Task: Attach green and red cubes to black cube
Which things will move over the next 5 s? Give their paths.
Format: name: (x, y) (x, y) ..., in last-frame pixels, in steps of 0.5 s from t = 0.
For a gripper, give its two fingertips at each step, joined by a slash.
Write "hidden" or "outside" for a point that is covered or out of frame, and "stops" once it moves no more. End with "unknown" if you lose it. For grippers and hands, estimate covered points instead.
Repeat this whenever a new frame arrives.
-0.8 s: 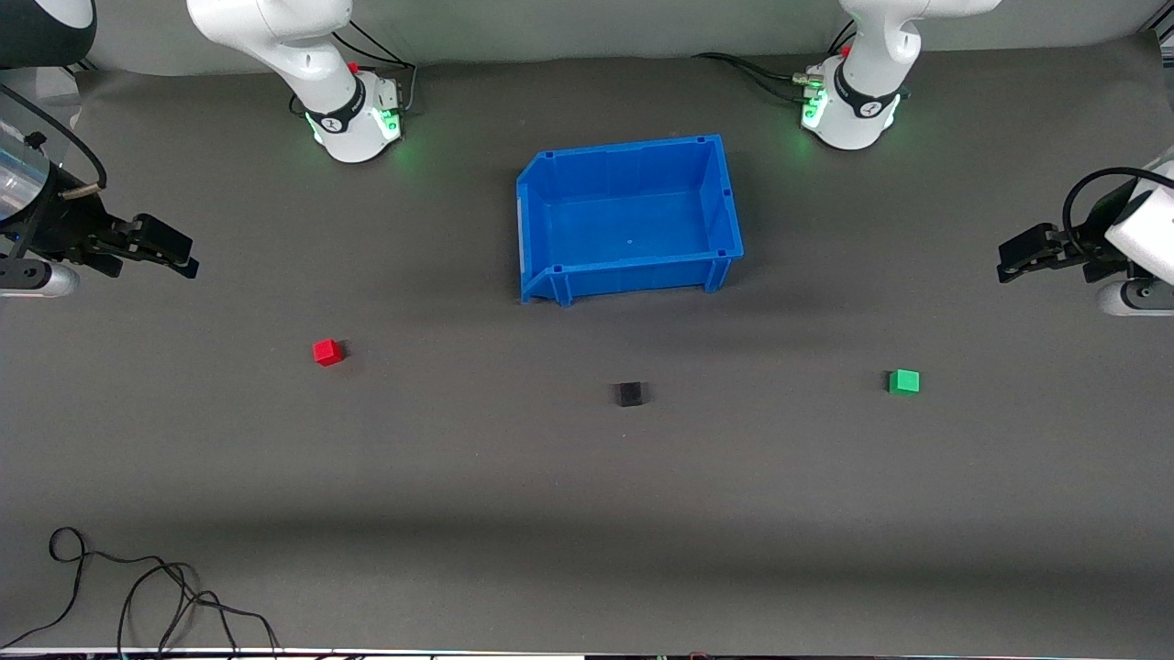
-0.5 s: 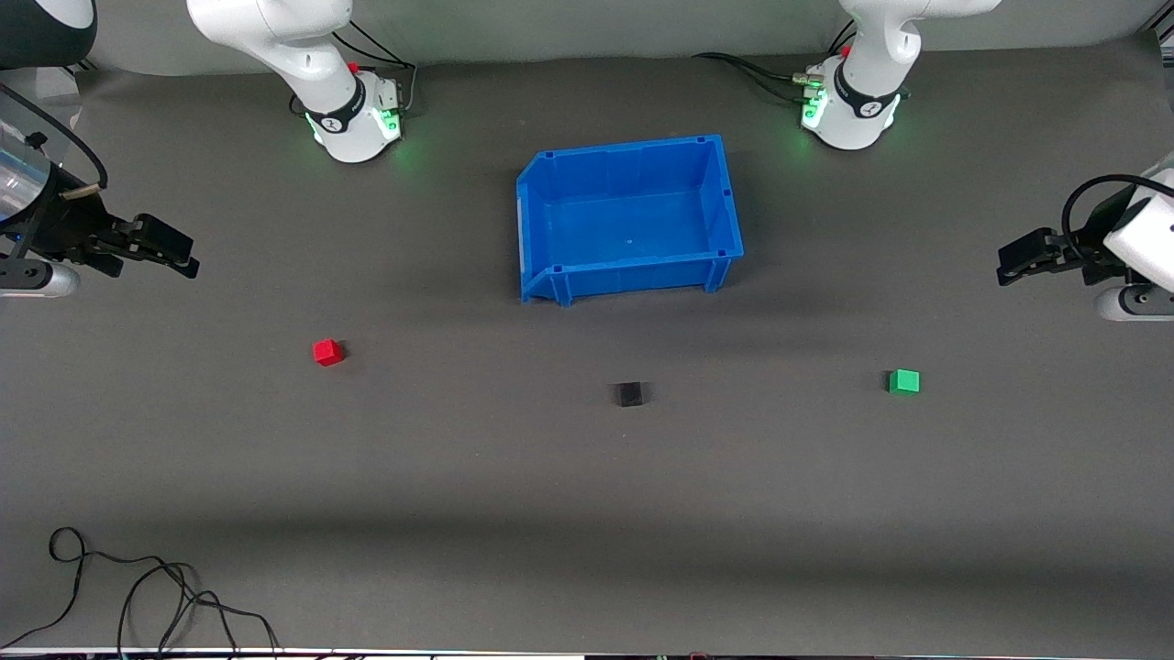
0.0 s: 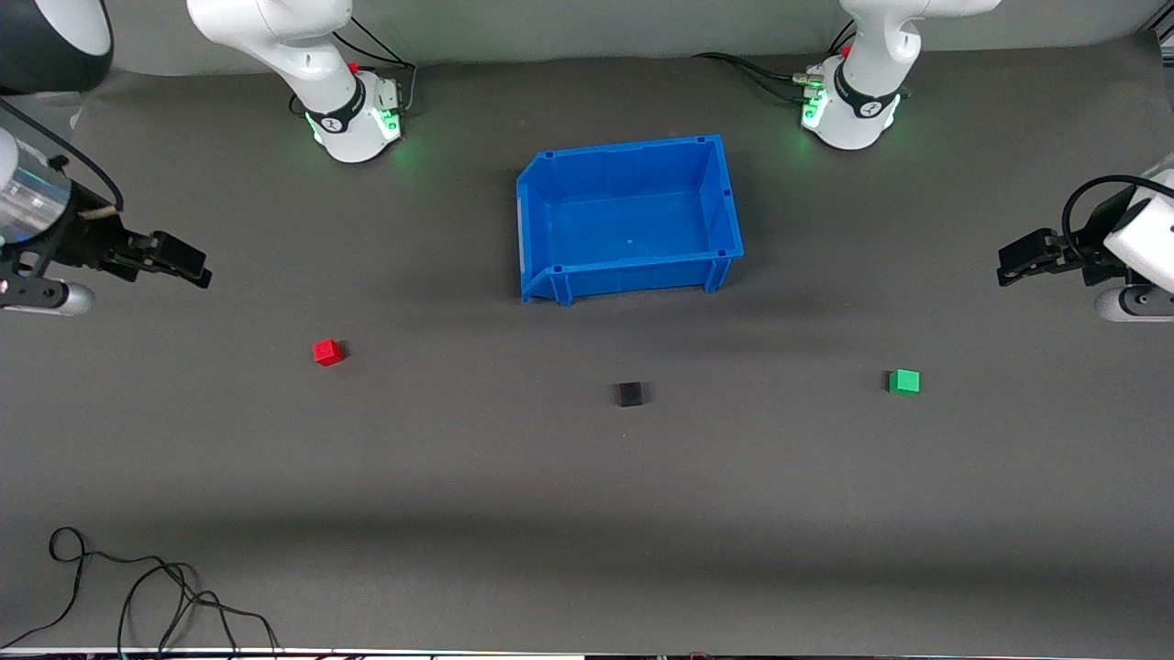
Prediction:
red cube: (328, 352) (328, 352) (328, 352) (328, 352) (328, 352) (328, 352) (326, 353) (343, 359) (442, 375) (525, 388) (569, 394)
green cube: (904, 381) (904, 381) (904, 381) (904, 381) (904, 381) (904, 381) (904, 381) (904, 381) (905, 389) (862, 396) (776, 400)
robot's left gripper: (1003, 279)/(1082, 278) (1003, 283)/(1081, 282) (1015, 300)/(1077, 271) (1018, 336)/(1039, 277) (1014, 368)/(1013, 307) (962, 390)/(957, 336) (931, 397)/(928, 350) (910, 400)/(908, 355) (903, 390)/(902, 372) (875, 426)/(871, 406) (775, 426)/(772, 406)
robot's right gripper: (142, 276)/(208, 282) (179, 302)/(234, 324) (227, 312)/(254, 356) (311, 322)/(318, 371) (313, 327)/(320, 372) (314, 333)/(325, 375) (319, 342)/(326, 366) (320, 349)/(327, 368) (408, 367)/(414, 389) (525, 393)/(527, 415) (584, 388)/(585, 408)

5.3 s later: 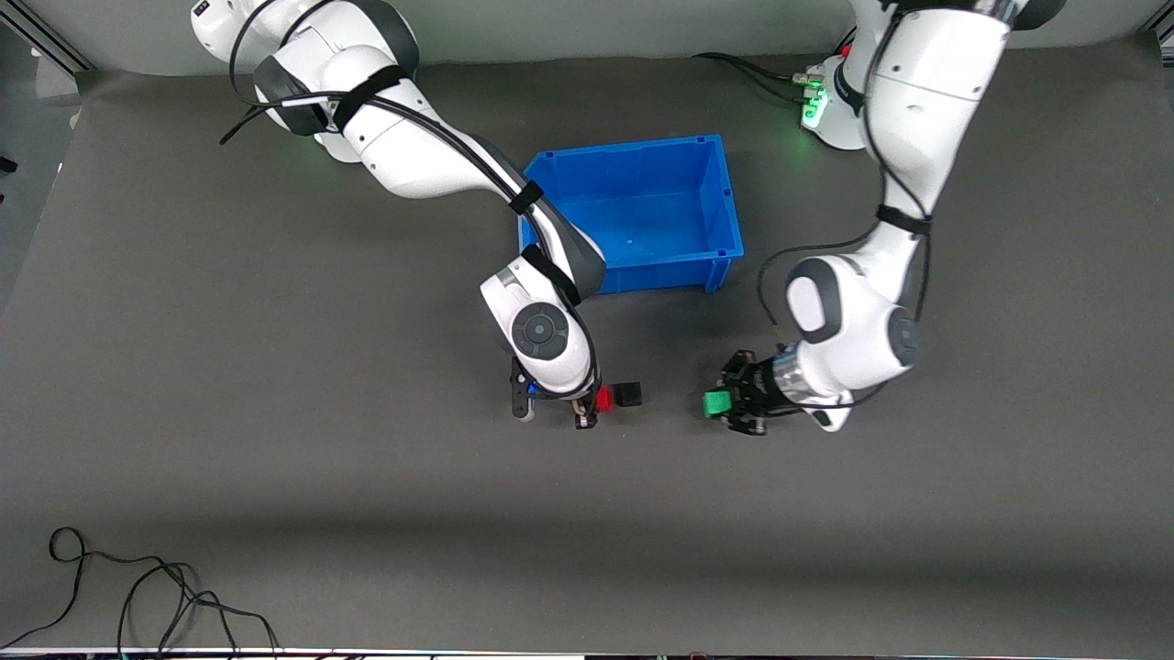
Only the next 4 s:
green cube: (717, 403) (669, 402) (652, 398) stops
robot's left gripper: (713, 417)/(710, 397) (664, 417)/(660, 399) (649, 411)/(645, 393) (649, 412)/(645, 393) (650, 416)/(645, 393) (724, 448)/(716, 398) (886, 424)/(898, 372) (951, 359)/(988, 318) (978, 321)/(1042, 311)
robot's right gripper: (593, 389)/(594, 409) (600, 391)/(600, 411) (603, 392)/(603, 412) (603, 392)/(603, 412) (605, 382)/(606, 418) (562, 378)/(574, 430) (409, 376)/(446, 423) (328, 348)/(382, 380) (192, 304)/(260, 312)

